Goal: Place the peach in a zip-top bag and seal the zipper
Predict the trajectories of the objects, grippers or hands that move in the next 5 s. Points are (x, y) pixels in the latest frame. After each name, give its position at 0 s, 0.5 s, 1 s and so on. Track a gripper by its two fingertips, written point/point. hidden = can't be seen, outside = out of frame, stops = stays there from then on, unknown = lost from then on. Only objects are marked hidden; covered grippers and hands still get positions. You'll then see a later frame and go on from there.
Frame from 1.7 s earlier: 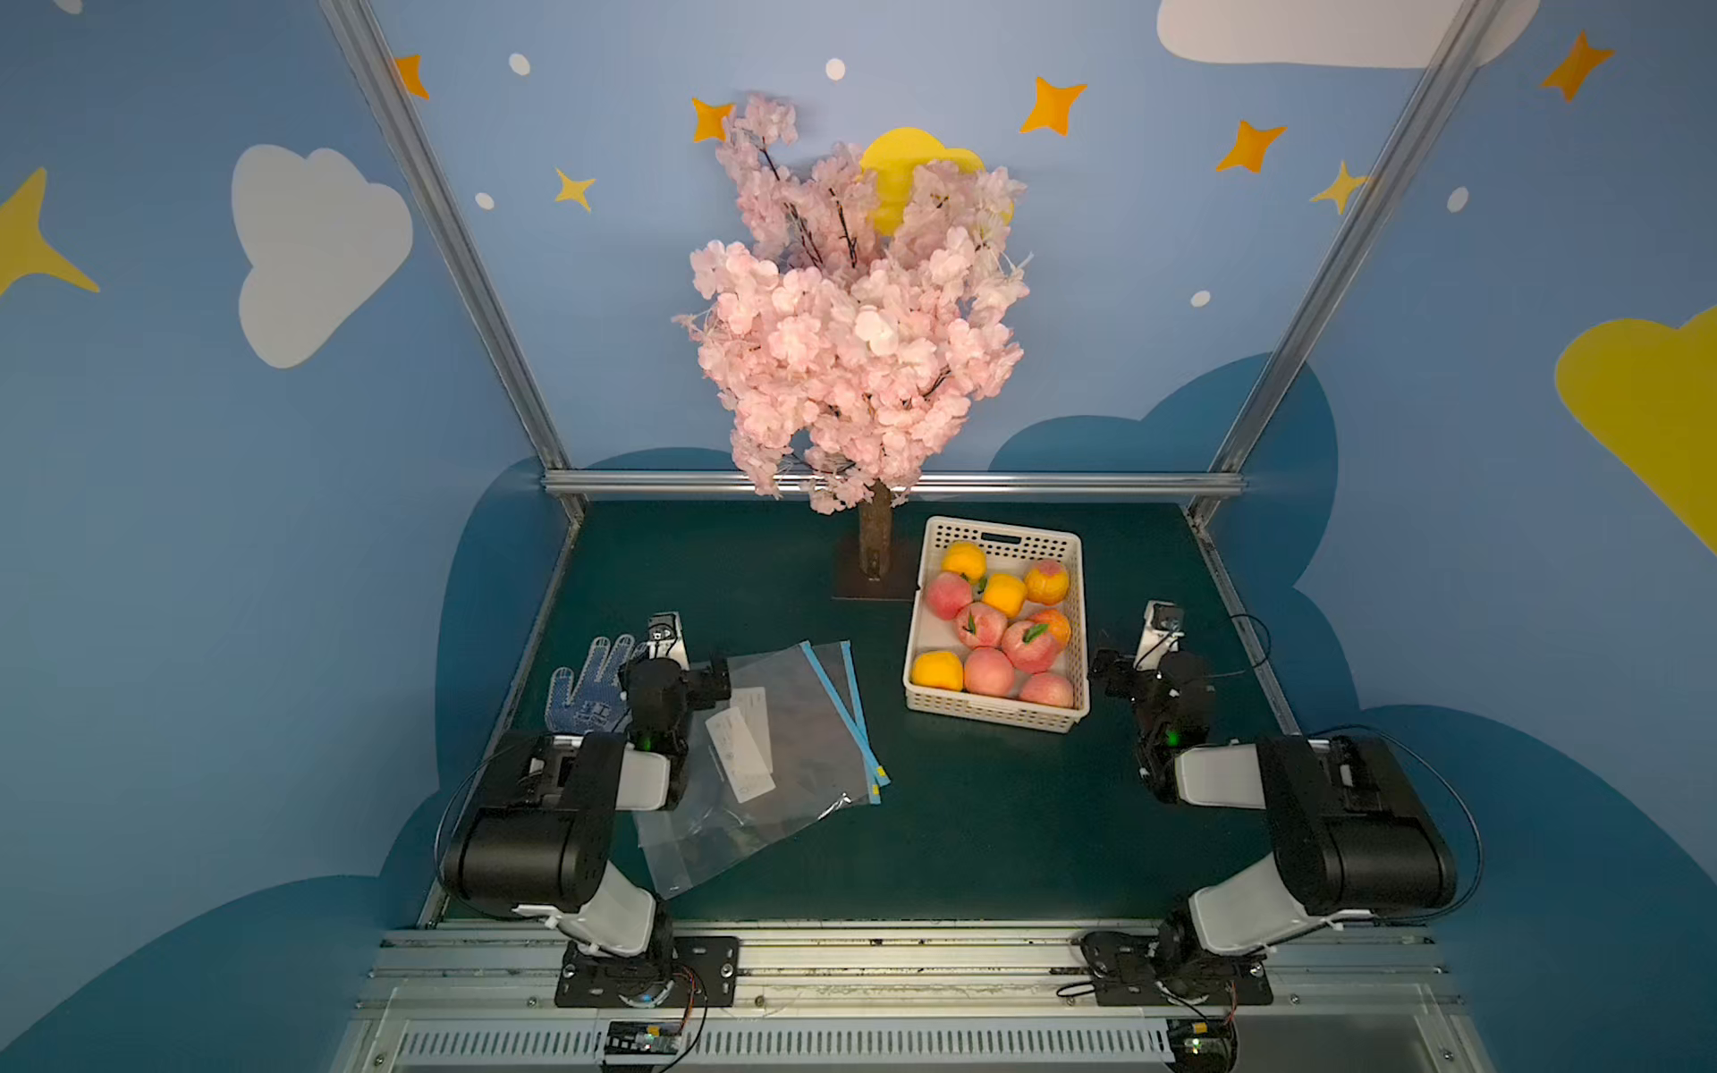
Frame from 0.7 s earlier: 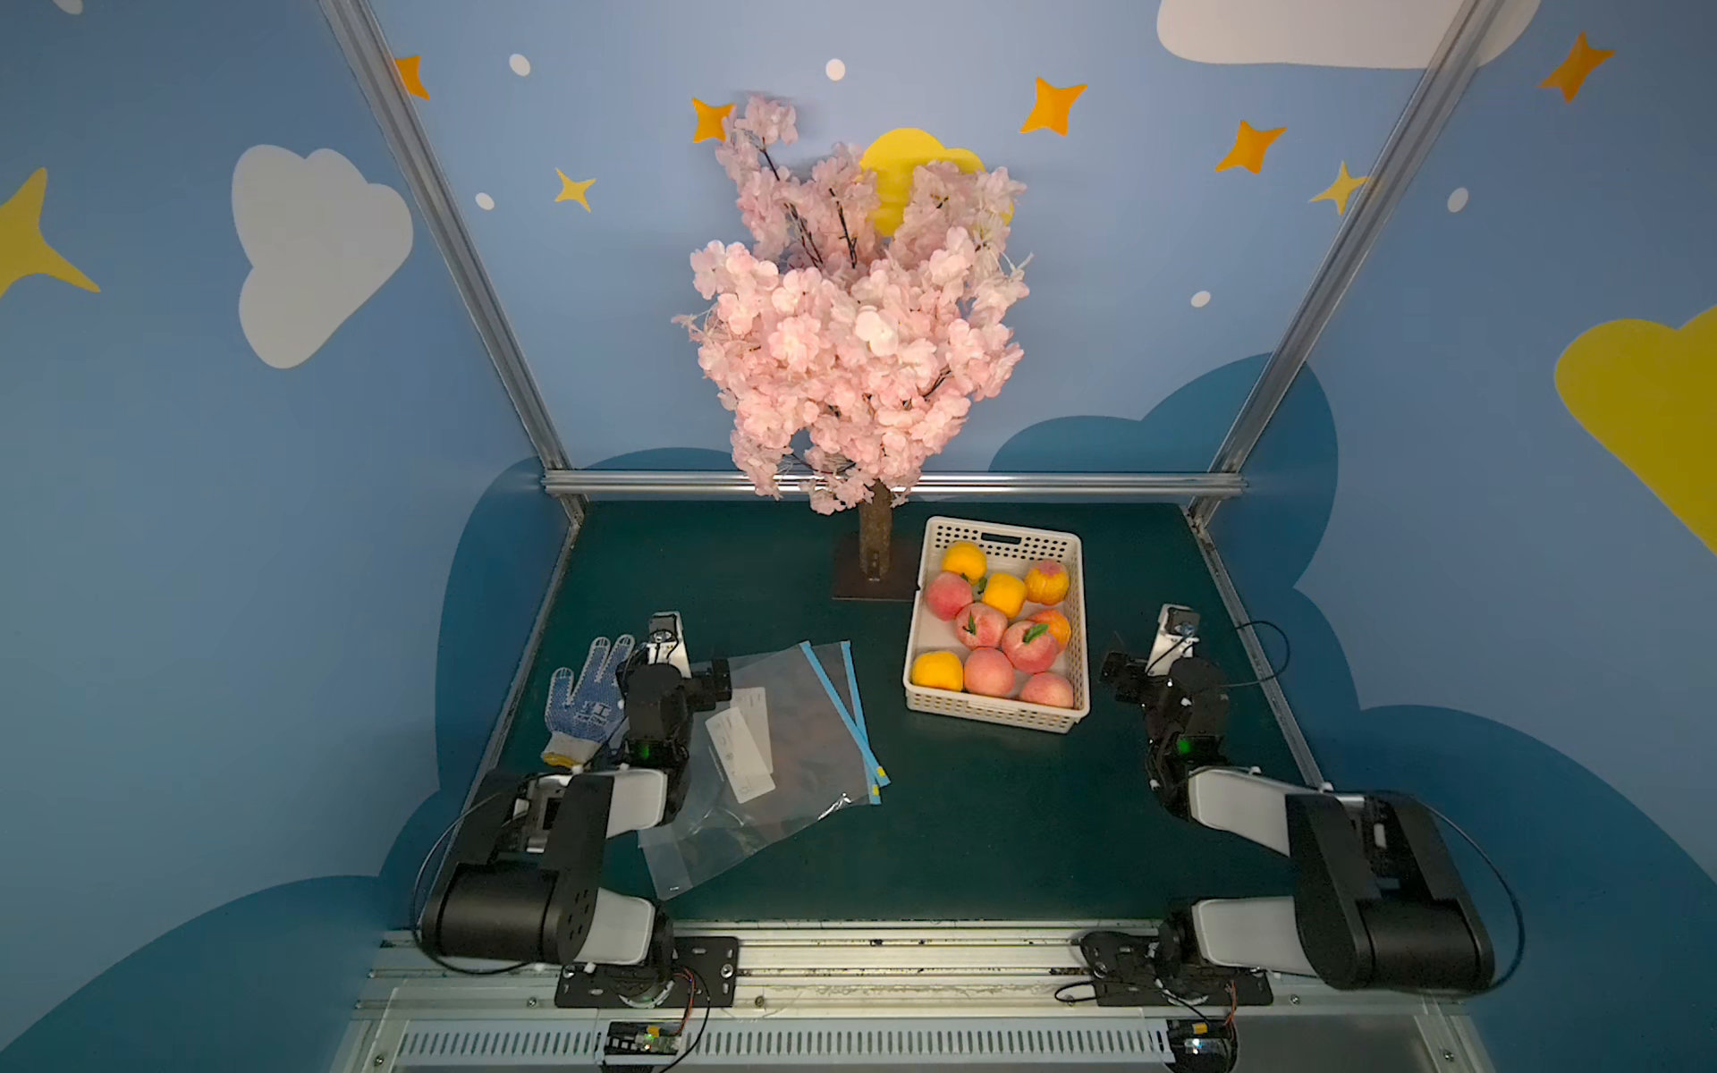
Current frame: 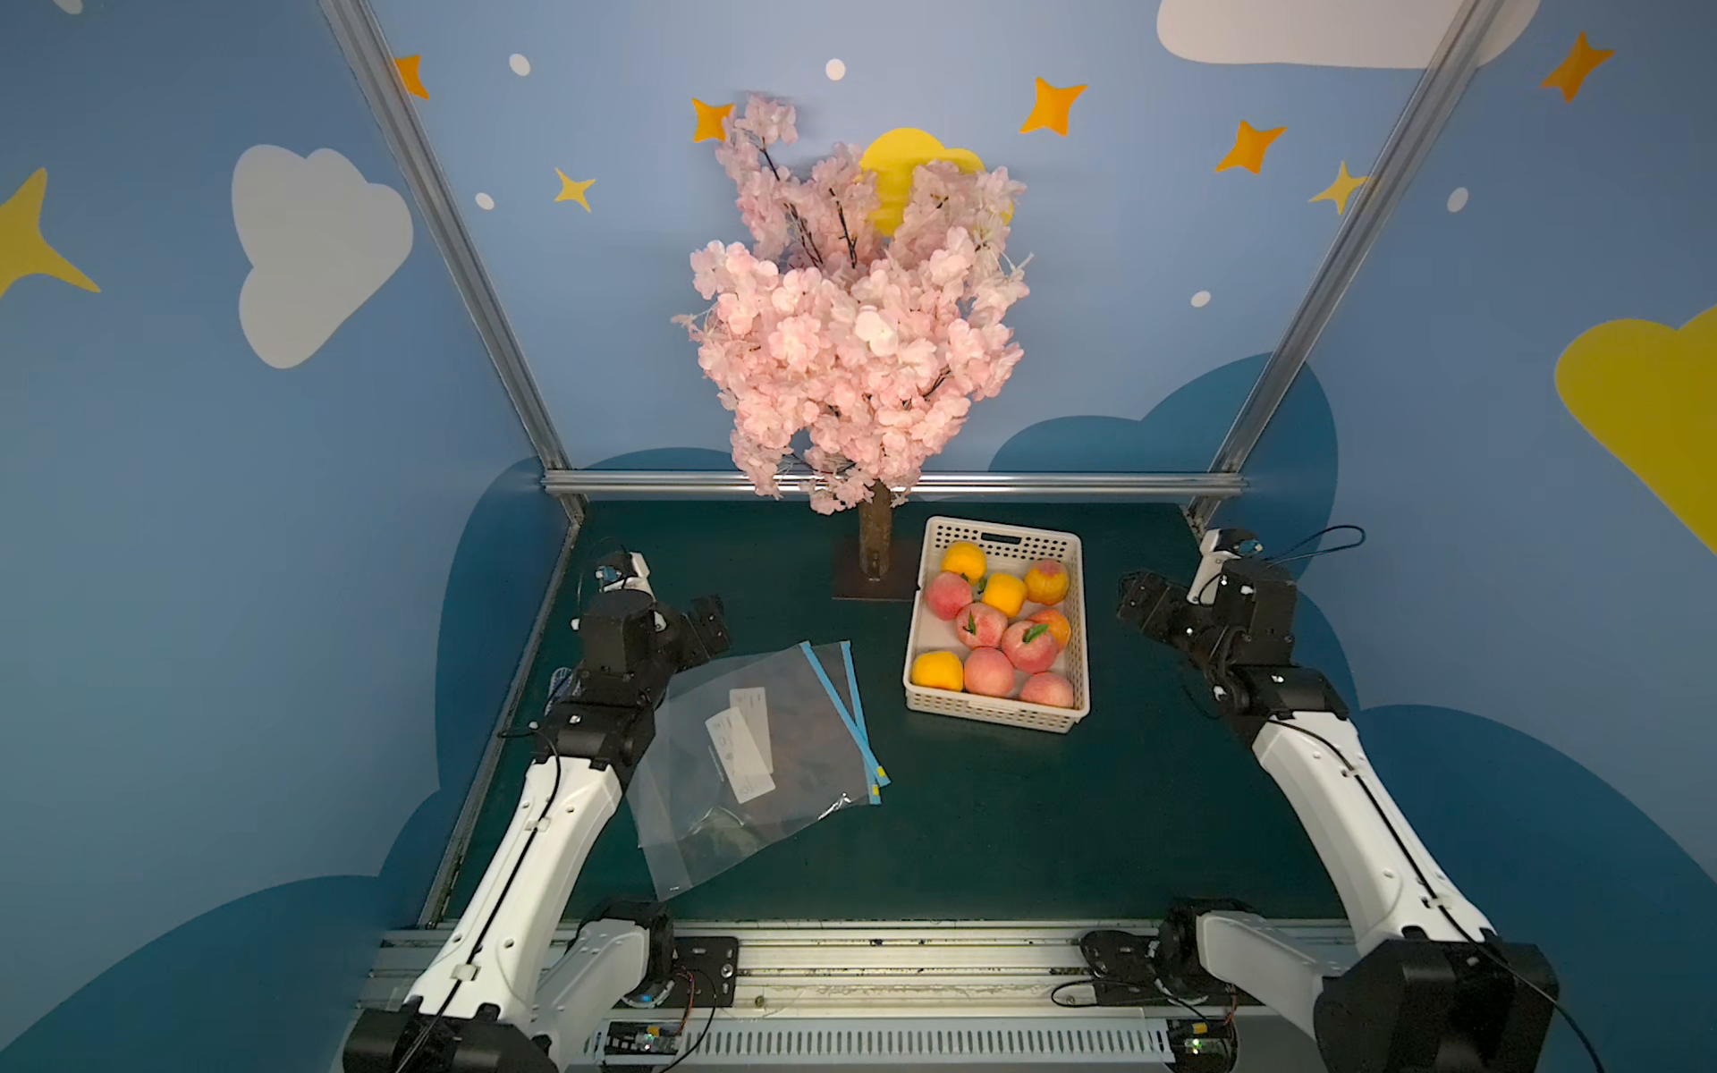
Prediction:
clear zip-top bag with blue zipper: (748, 765) (748, 765) (748, 765) (748, 765) (748, 764) (746, 758) (741, 752) (743, 749) (745, 747) (750, 740) (757, 730)
left gripper: (716, 598)/(724, 644) (727, 652)/(739, 688) (738, 705)/(754, 732) (736, 711)/(752, 740) (736, 715)/(752, 746) (739, 711)/(755, 743) (741, 708)/(757, 740) (744, 710)/(760, 740) (747, 713)/(763, 740) (769, 715)/(781, 746) (803, 718)/(809, 755)
right gripper: (1116, 614)/(1132, 577) (970, 660)/(982, 625) (824, 705)/(832, 673) (818, 700)/(824, 667) (816, 696)/(822, 666) (825, 709)/(833, 683) (827, 727)/(835, 705) (832, 726)/(837, 705) (837, 721)/(841, 702) (841, 713)/(845, 695) (844, 703)/(848, 687)

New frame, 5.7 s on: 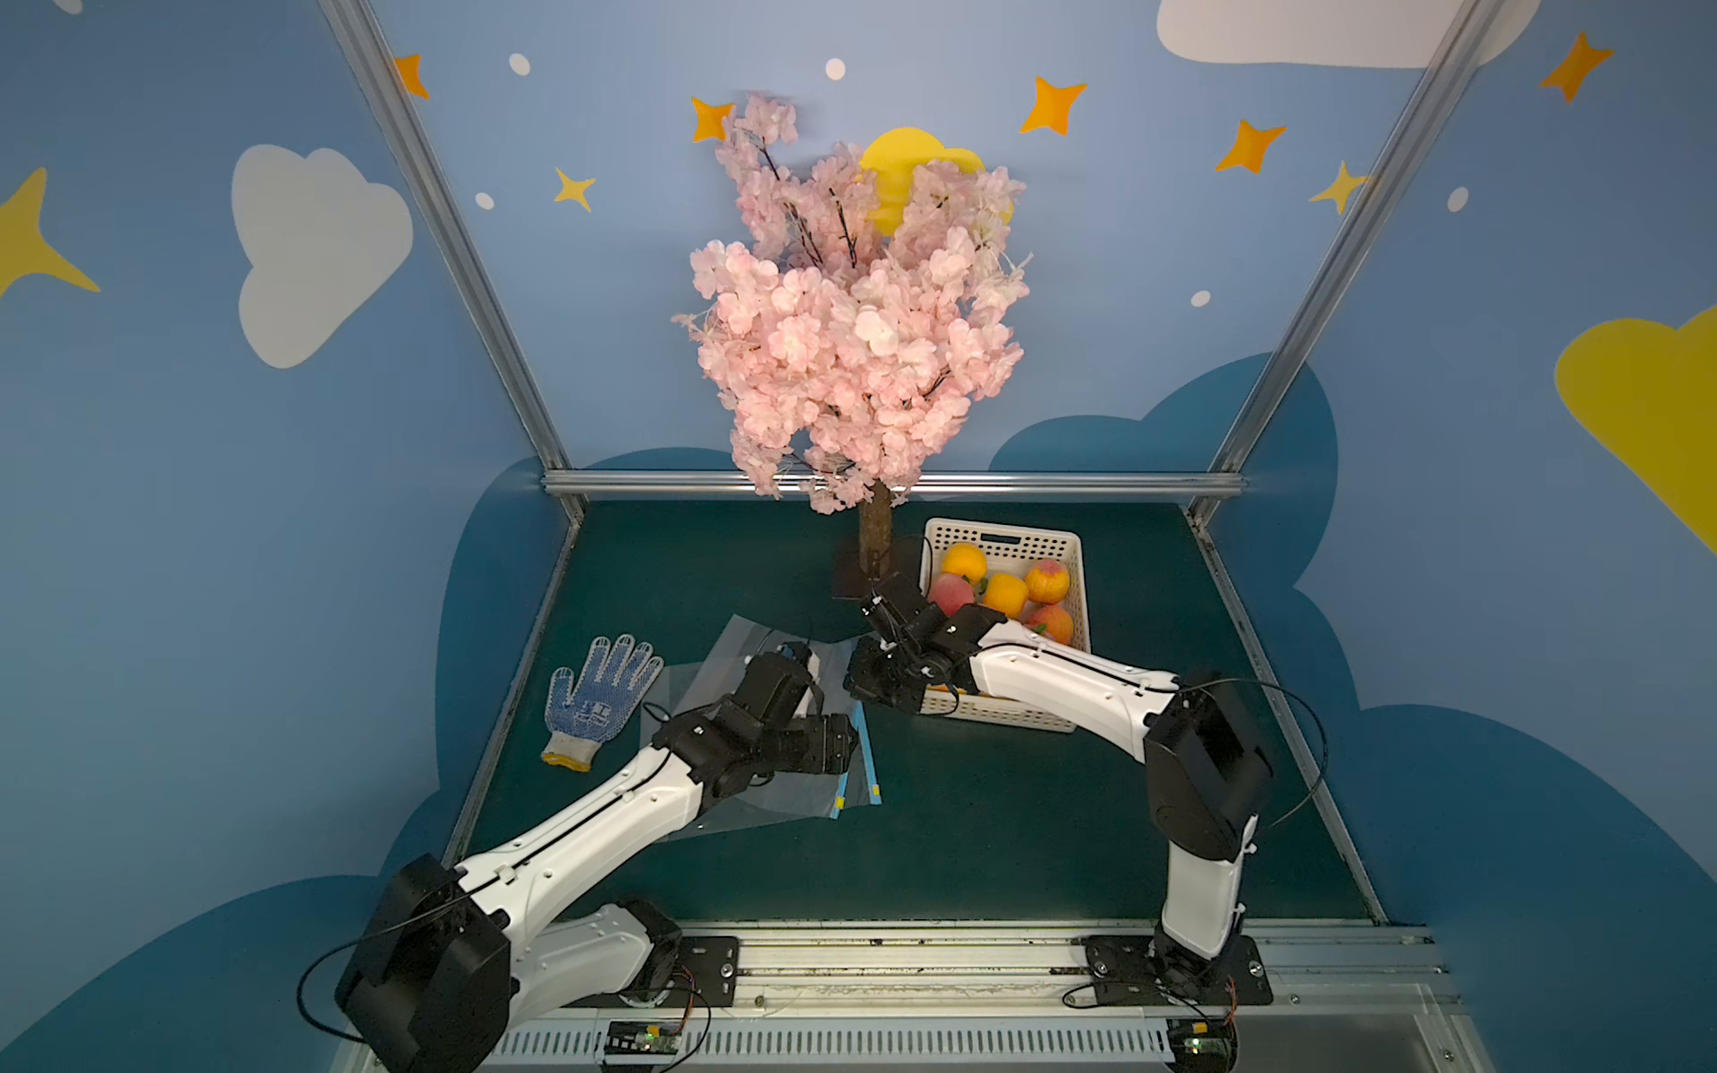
left gripper: (850, 722)/(848, 767) (842, 722)/(837, 767) (838, 725)/(833, 770) (840, 727)/(834, 773) (837, 724)/(832, 770) (832, 723)/(827, 767) (831, 709)/(828, 751) (837, 687)/(832, 723) (830, 679)/(827, 706) (861, 679)/(858, 695) (871, 681)/(868, 697)
right gripper: (848, 689)/(853, 676) (848, 689)/(853, 676) (848, 691)/(853, 678) (850, 687)/(856, 676) (845, 689)/(853, 679) (845, 686)/(851, 674) (848, 692)/(853, 677) (863, 695)/(868, 676) (896, 674)/(900, 649) (974, 665)/(976, 622) (972, 671)/(975, 628)

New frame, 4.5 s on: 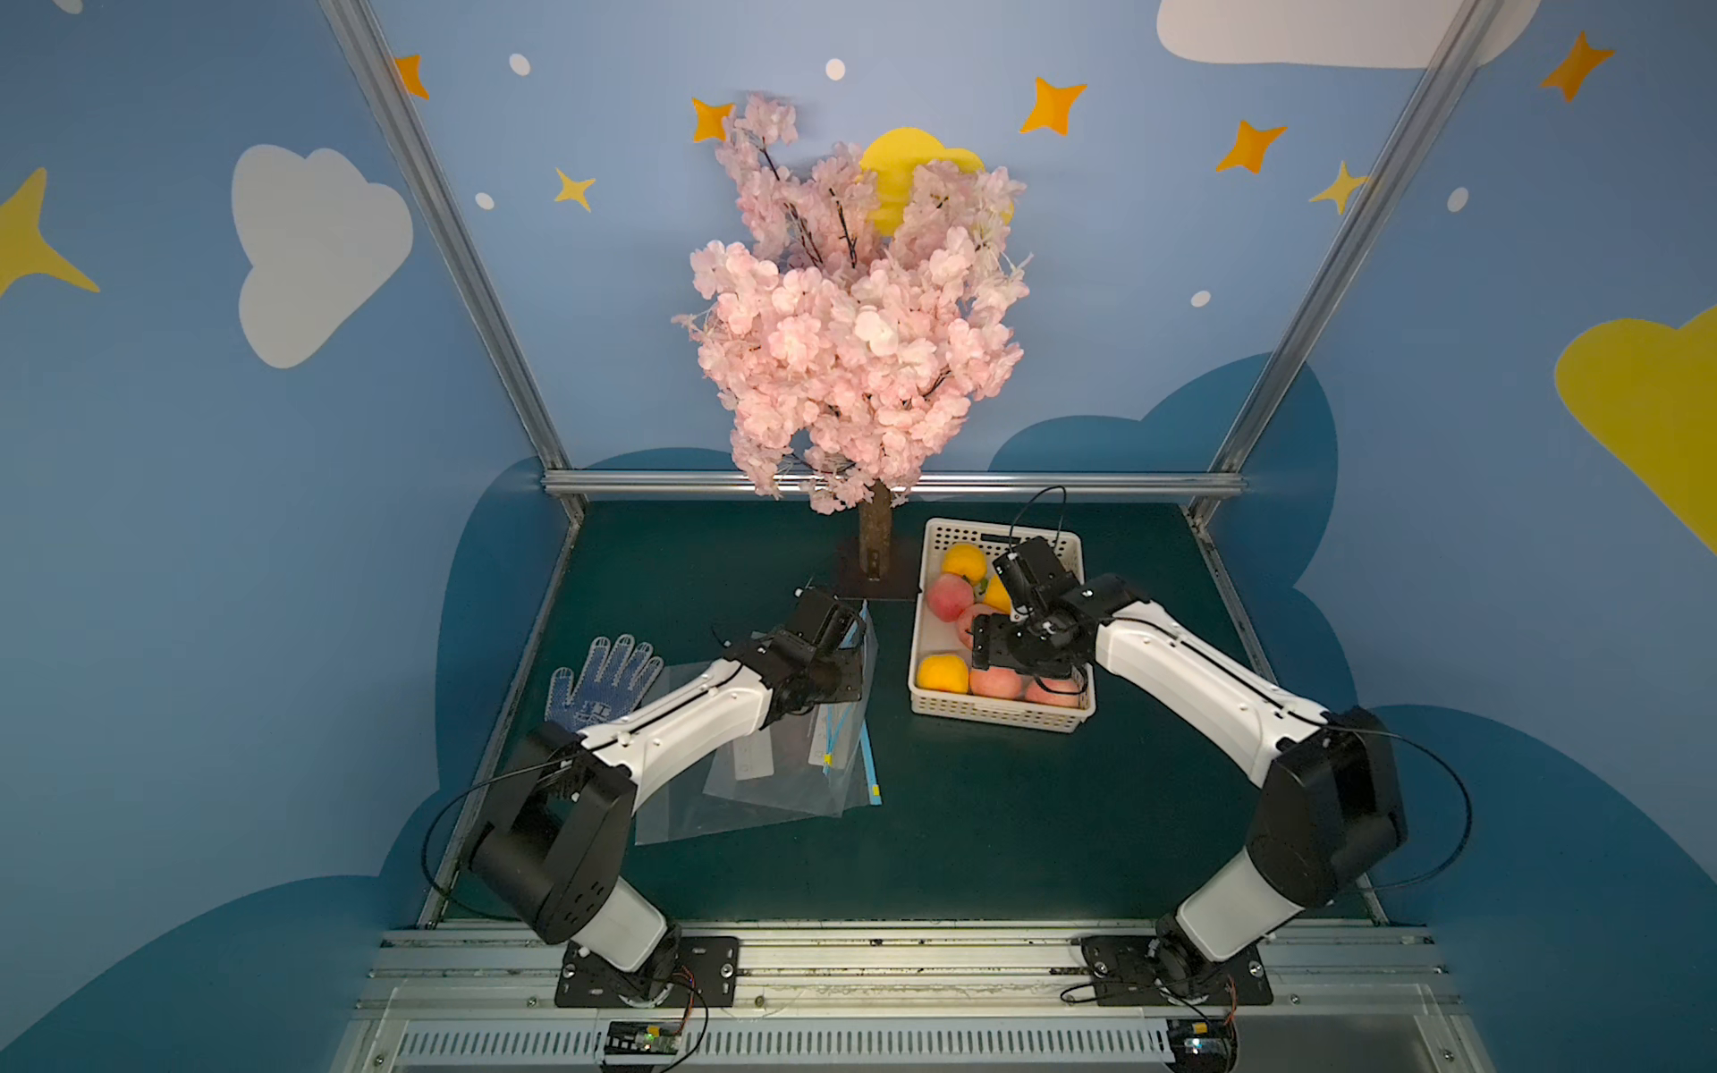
pink peach: (995, 679) (997, 679) (987, 656) (938, 639) (907, 628) (907, 649) (915, 660) (907, 646) (894, 642) (900, 653) (904, 664)
right gripper: (974, 665)/(976, 622) (972, 671)/(975, 628) (970, 651)/(988, 624) (933, 635)/(956, 611) (915, 644)/(907, 606) (915, 663)/(893, 630) (928, 668)/(901, 641) (921, 656)/(896, 628) (907, 655)/(886, 623) (913, 664)/(890, 635) (918, 671)/(893, 645)

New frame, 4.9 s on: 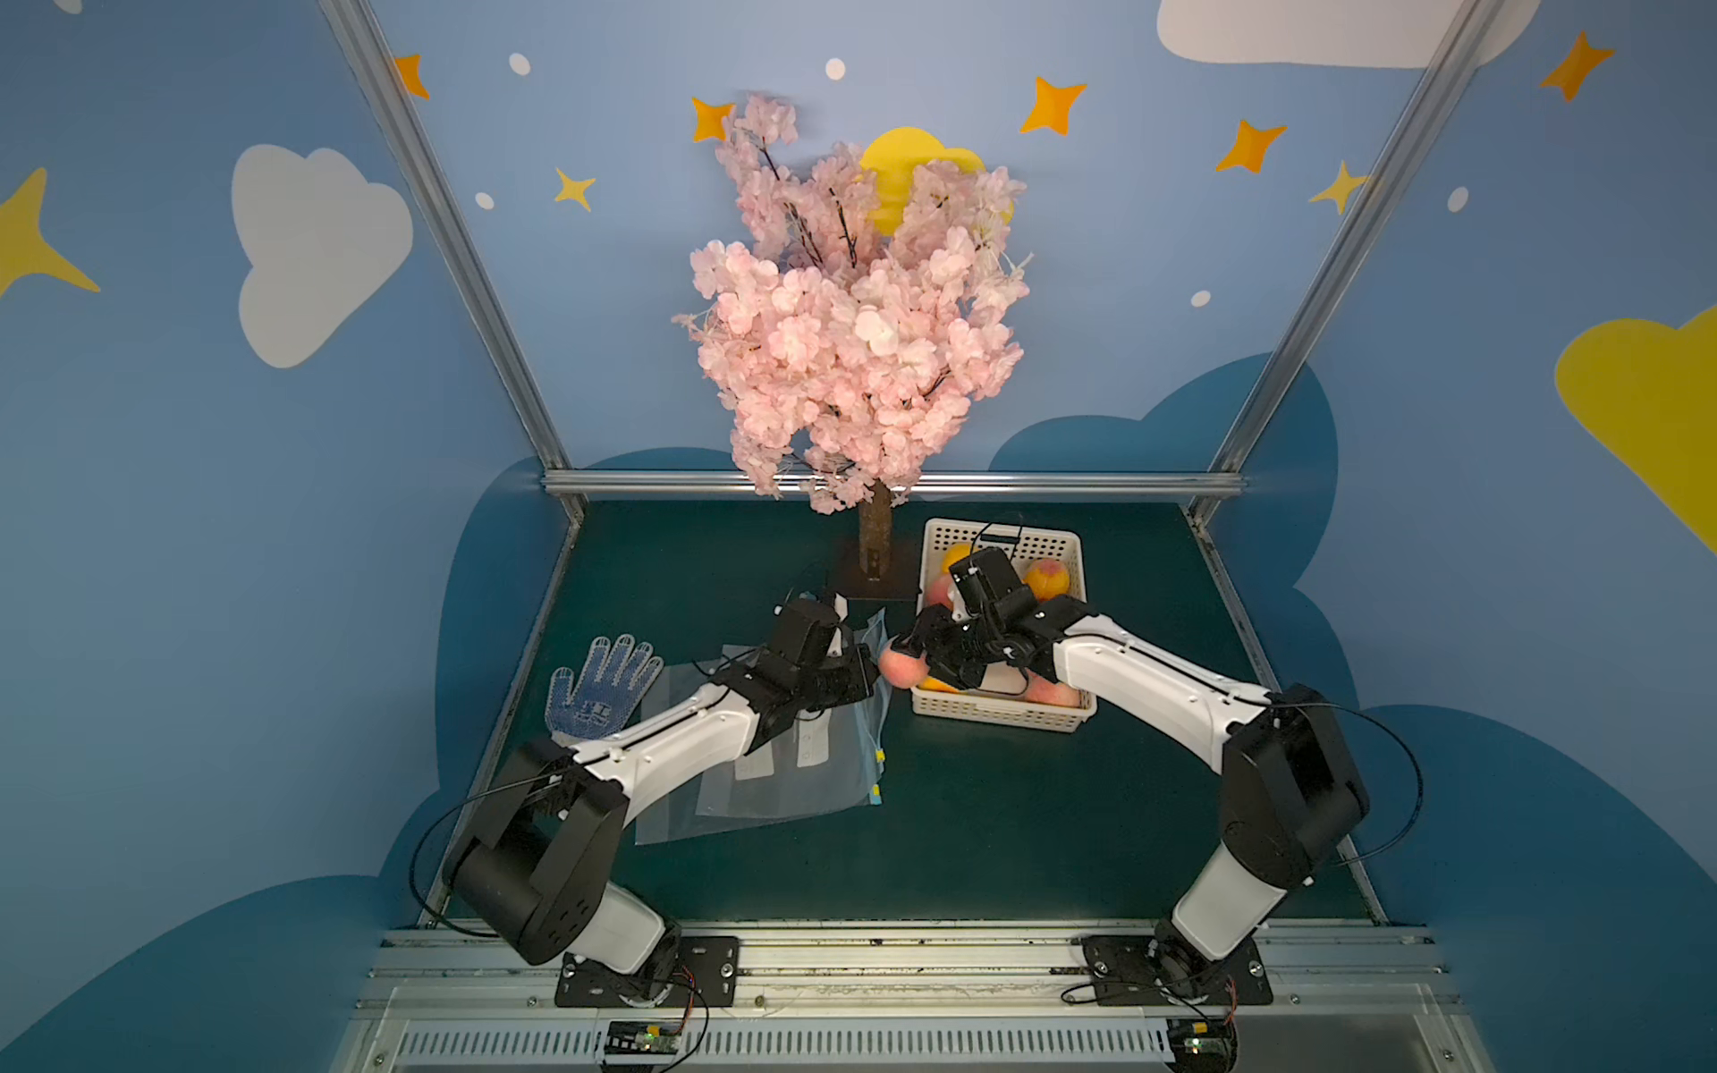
clear zip-top bag with blue zipper: (797, 727) (791, 711) (805, 714) (803, 718) (801, 722) (799, 727) (804, 707) (807, 703) (811, 701) stops
pink peach: (904, 663) (904, 668) (926, 630) (914, 642) (902, 654) (891, 665) (901, 660) (935, 645) (977, 664) (995, 683) (995, 684)
right gripper: (918, 671)/(893, 644) (918, 673)/(891, 649) (934, 646)/(918, 614) (922, 655)/(904, 625) (910, 664)/(891, 636) (899, 673)/(877, 646) (914, 670)/(894, 643) (946, 655)/(927, 629) (943, 646)/(942, 611) (902, 644)/(911, 613) (894, 658)/(899, 636)

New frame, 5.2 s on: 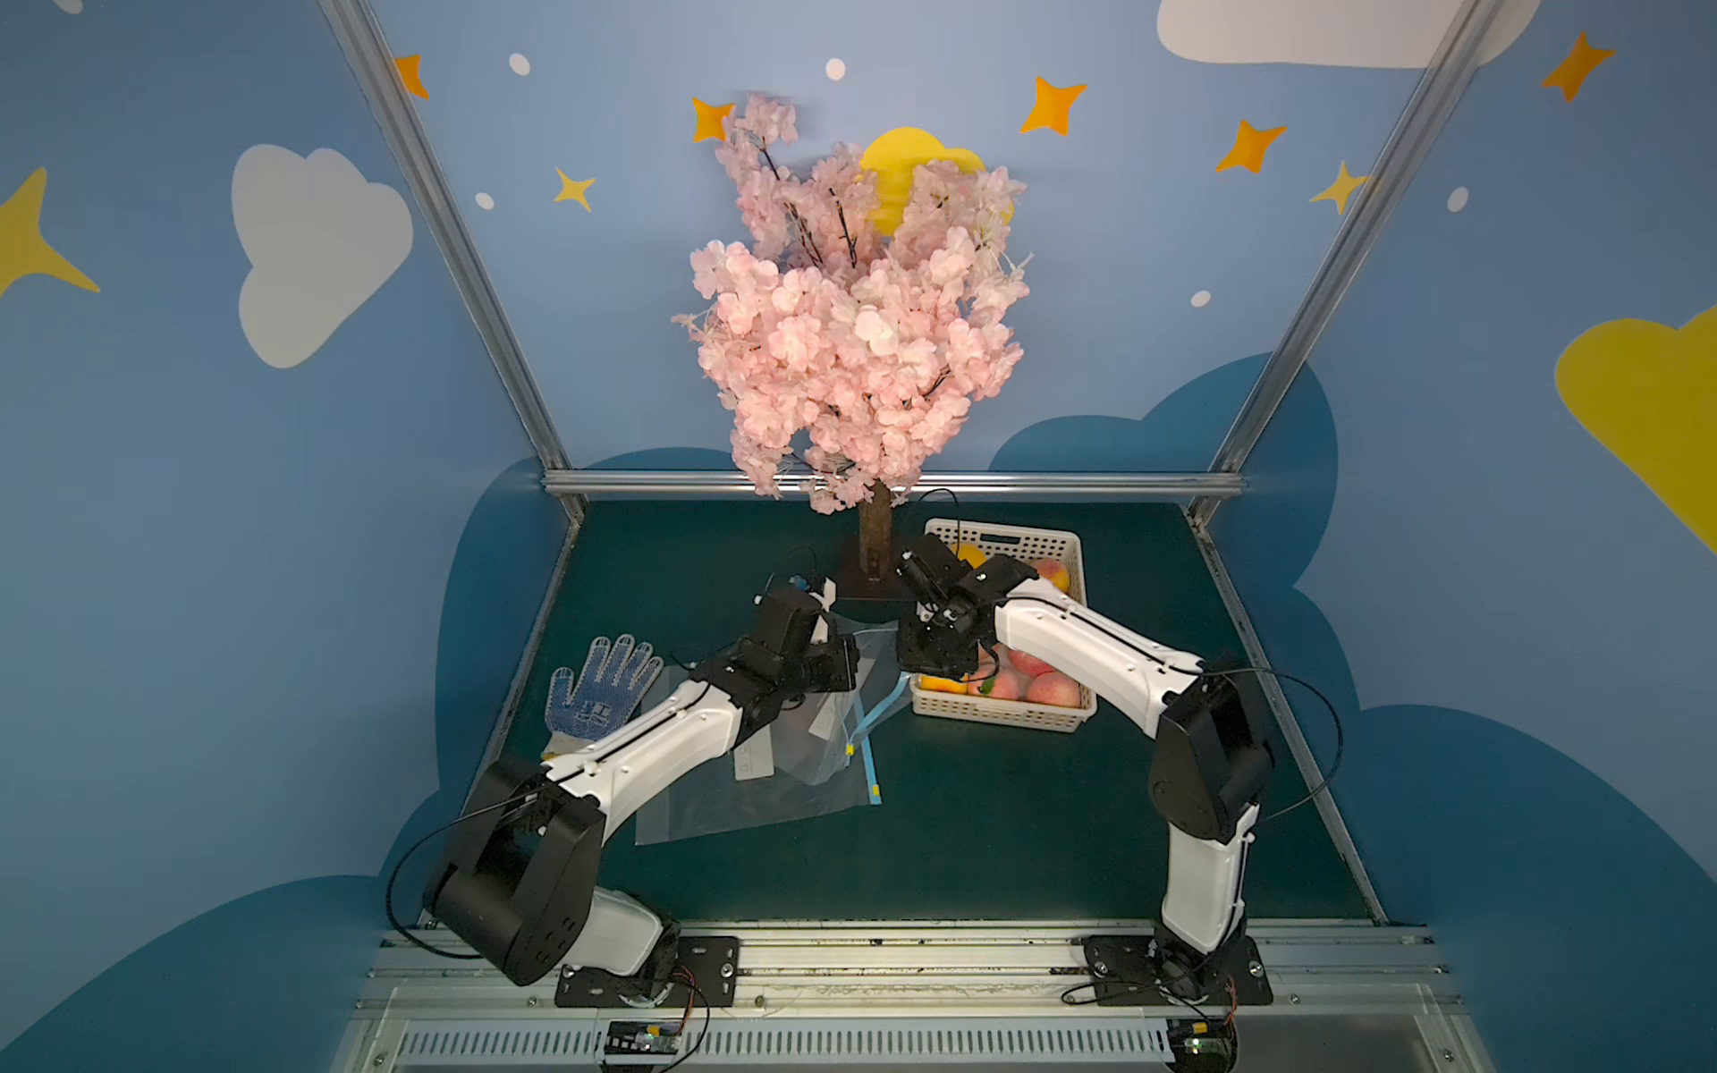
clear zip-top bag with blue zipper: (826, 697) (832, 679) (821, 684) (826, 684) (829, 684) (832, 684) (839, 684) (848, 680) (851, 671) (844, 664) (832, 650)
right gripper: (901, 668)/(904, 646) (915, 668)/(915, 644) (915, 655)/(920, 612) (960, 662)/(960, 619) (905, 630)/(905, 597) (893, 620)/(893, 593) (896, 637)/(891, 614) (904, 647)/(899, 631) (907, 652)/(901, 635) (915, 660)/(910, 640) (915, 639)/(916, 603)

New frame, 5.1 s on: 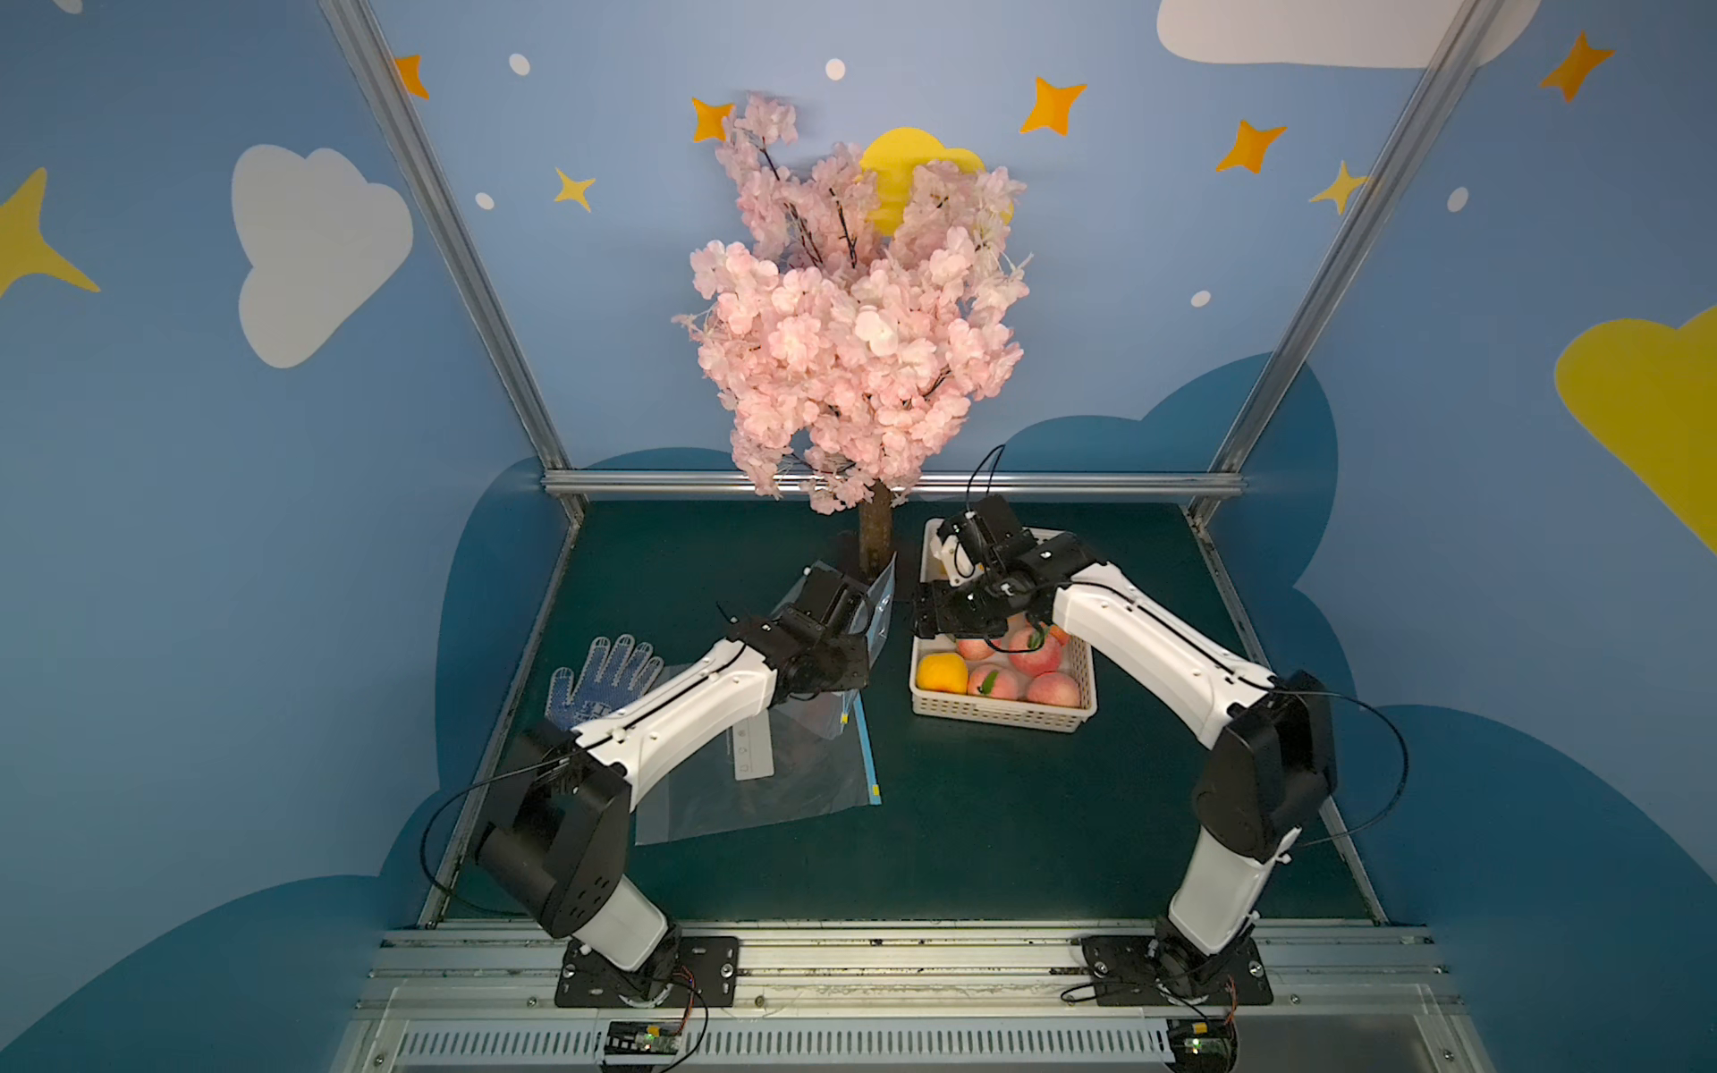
pink peach with green leaf: (979, 638) (979, 638) (979, 636) (964, 578) (927, 582) (888, 611) (884, 633) (884, 641) (877, 642) (861, 638) (861, 638)
right gripper: (915, 633)/(918, 593) (963, 646)/(963, 606) (950, 636)/(955, 598) (959, 593)/(946, 567) (930, 600)/(912, 574) (895, 625)/(876, 596) (888, 640)/(869, 613) (885, 648)/(868, 623) (886, 649)/(876, 624) (893, 641)/(899, 614) (909, 625)/(915, 596)

